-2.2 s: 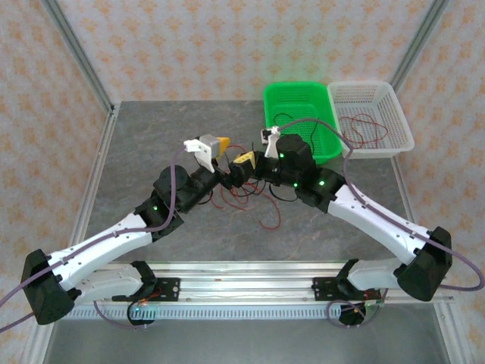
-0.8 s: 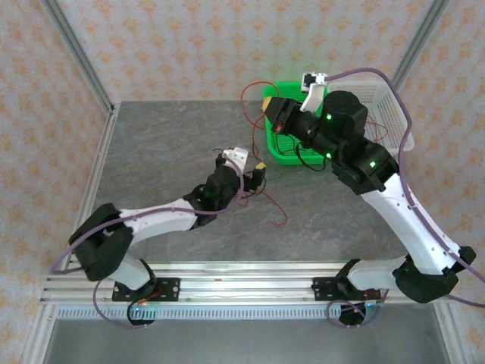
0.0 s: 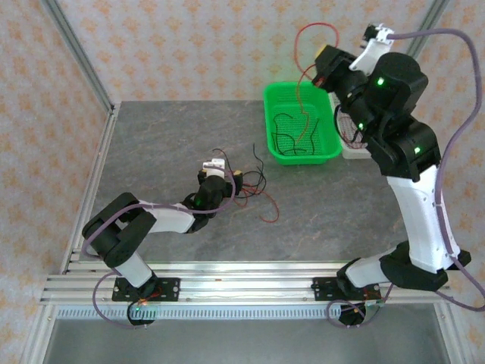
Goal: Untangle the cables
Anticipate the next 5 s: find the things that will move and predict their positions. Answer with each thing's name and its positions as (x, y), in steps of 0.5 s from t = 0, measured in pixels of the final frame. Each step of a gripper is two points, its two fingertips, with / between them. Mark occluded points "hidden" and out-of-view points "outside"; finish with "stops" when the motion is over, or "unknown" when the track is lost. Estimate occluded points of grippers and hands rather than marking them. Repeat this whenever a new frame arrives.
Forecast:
red cable: (310, 71) (367, 67) (364, 100) (359, 124) (359, 131) stops
robot's left gripper: (213, 169)/(236, 171) (207, 157)/(234, 159) (198, 158)/(224, 160) (190, 166)/(216, 165) (185, 167)/(211, 162) (188, 176)/(214, 170) (192, 185)/(213, 180) (206, 174)/(222, 172) (209, 174)/(222, 173) (206, 181)/(219, 180) (203, 177)/(218, 176)
robot's right gripper: (322, 48)/(323, 48) (380, 38)/(380, 38) (374, 68)/(374, 68) (368, 105)/(368, 105) (354, 131)/(359, 133) (351, 120)/(369, 128) (339, 125)/(359, 134) (316, 157)/(332, 164) (314, 163)/(329, 170) stops

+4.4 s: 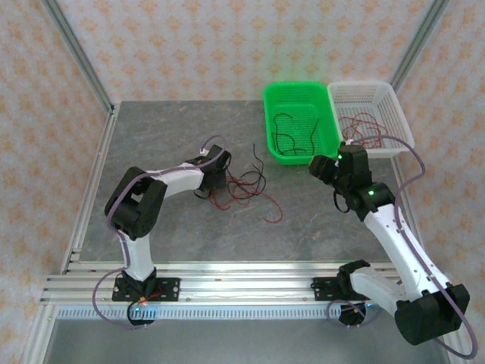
red cable: (236, 190) (236, 190) (236, 190) (236, 187) (244, 166) (247, 159) (248, 155) (255, 128) (249, 133) (253, 135) (254, 133)
robot's left gripper: (207, 180)/(219, 179) (203, 175)/(218, 174) (210, 187)/(223, 187) (214, 191)/(214, 191) (229, 158)/(229, 158) (239, 148)/(239, 148) (238, 144)/(238, 144) (235, 118)/(235, 118) (238, 122)/(238, 122) (242, 124)/(242, 124) (236, 122)/(236, 122)
robot's right gripper: (316, 162)/(332, 170) (317, 162)/(332, 170) (317, 162)/(332, 170) (316, 164)/(331, 171) (288, 172)/(300, 175) (258, 169)/(270, 168) (249, 166)/(257, 167) (253, 185)/(260, 187) (262, 165)/(283, 161) (253, 147)/(271, 150) (261, 138)/(262, 139)

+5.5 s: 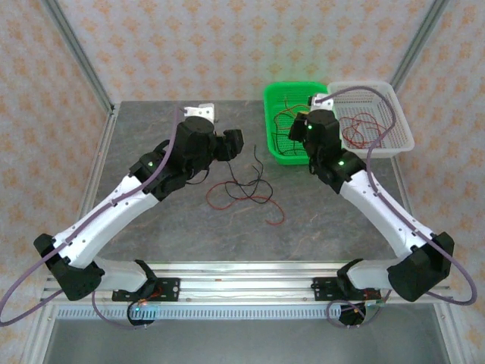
red cable: (293, 118) (343, 105) (358, 120) (358, 126) stops
black cable: (248, 176) (248, 176) (248, 176) (248, 176) (248, 176) (248, 176) (248, 176) (248, 176) (248, 170) stops
black cable: (246, 184) (246, 184) (246, 184) (246, 184) (246, 184) (246, 184) (246, 184) (246, 184) (249, 179) (251, 173) (249, 175)
robot's left gripper: (217, 134)/(237, 133) (213, 145)/(233, 144) (209, 162)/(228, 159) (205, 171)/(224, 167) (204, 176)/(223, 171) (210, 183)/(228, 179) (218, 192)/(231, 190) (222, 190)/(230, 189) (230, 180)/(230, 180) (241, 158)/(241, 158) (242, 153)/(242, 153)
robot's right gripper: (302, 114)/(303, 114) (374, 82)/(376, 82) (386, 80)/(387, 80) (375, 112)/(376, 112) (357, 120)/(376, 127) (361, 103)/(387, 114) (343, 119)/(370, 128) (327, 147)/(349, 154) (283, 168)/(301, 172) (258, 176)/(273, 180) (256, 178)/(269, 183)

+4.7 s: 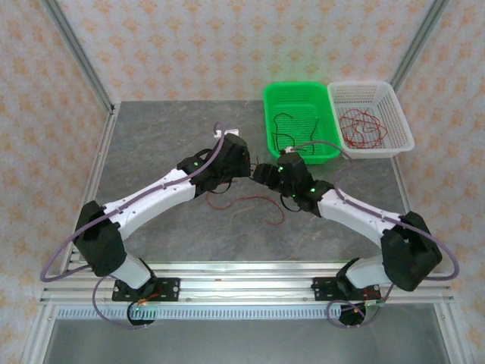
black cable: (249, 166) (249, 167) (251, 161) (248, 167) (257, 167) (262, 153) (274, 134) (295, 104) (299, 109) (298, 124) (297, 140)
black cable: (251, 171) (248, 177) (242, 171) (243, 178) (248, 189) (244, 210) stops
robot's left gripper: (243, 160)/(243, 160) (242, 148)/(242, 148) (240, 137)/(240, 137) (241, 149)/(241, 149) (253, 151)/(253, 151) (250, 131)/(250, 131) (258, 116)/(258, 116) (281, 76)/(281, 76) (290, 90)/(290, 90) (284, 123)/(289, 124) (277, 108)/(302, 115)
robot's right gripper: (257, 171)/(271, 176) (256, 180)/(268, 185) (263, 184)/(272, 188) (263, 161)/(275, 162) (246, 155)/(257, 158) (252, 196)/(262, 197) (270, 186)/(287, 190) (295, 195)/(312, 202) (297, 200)/(314, 208) (299, 204)/(316, 213) (294, 209)/(311, 217)

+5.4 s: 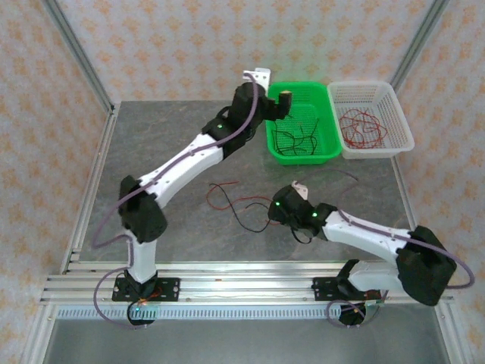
black cable: (243, 212) (243, 212) (243, 212) (243, 187) (263, 138) (301, 74) (311, 84) (297, 127) (293, 130) stops
robot's left gripper: (253, 89)/(283, 93) (218, 125)/(248, 125) (207, 134)/(237, 132) (199, 150)/(227, 147) (190, 159)/(216, 155) (191, 170)/(216, 165) (190, 175)/(214, 169) (188, 180)/(213, 174) (189, 187)/(213, 181) (191, 196)/(215, 190) (190, 197)/(215, 192)
robot's right gripper: (274, 209)/(289, 213) (267, 211)/(277, 213) (271, 213)/(271, 213) (263, 185)/(263, 185) (278, 127)/(278, 127) (326, 56)/(326, 56) (337, 61)/(337, 61) (320, 107)/(320, 107) (311, 128)/(313, 129) (297, 129)/(320, 134) (301, 112)/(328, 118)

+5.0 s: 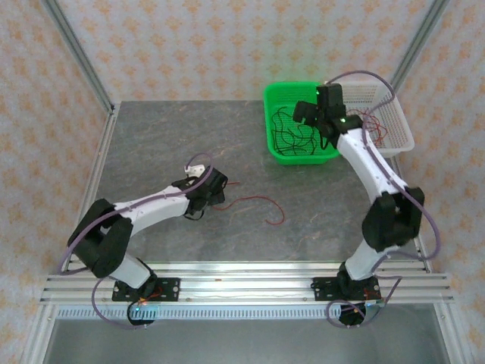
red cable: (245, 200) (245, 200) (248, 199) (257, 189) (264, 166) (276, 149) (289, 132) (302, 116) (318, 118) (336, 124) (353, 130)
robot's left gripper: (190, 197)/(215, 192) (197, 197)/(215, 194) (214, 193)/(214, 193) (232, 165)/(232, 165) (248, 145)/(248, 145) (255, 134)/(255, 134) (253, 131)/(253, 131) (210, 135)/(240, 132) (192, 142)/(222, 138) (176, 148)/(206, 142) (175, 148)/(205, 141)
robot's right gripper: (301, 111)/(328, 118) (306, 143)/(328, 150) (312, 158)/(332, 164) (306, 174)/(325, 177) (292, 171)/(307, 164) (258, 163)/(273, 149) (257, 151)/(257, 151) (293, 103)/(294, 103) (359, 48)/(360, 48) (382, 70)/(383, 70) (361, 113)/(361, 113)

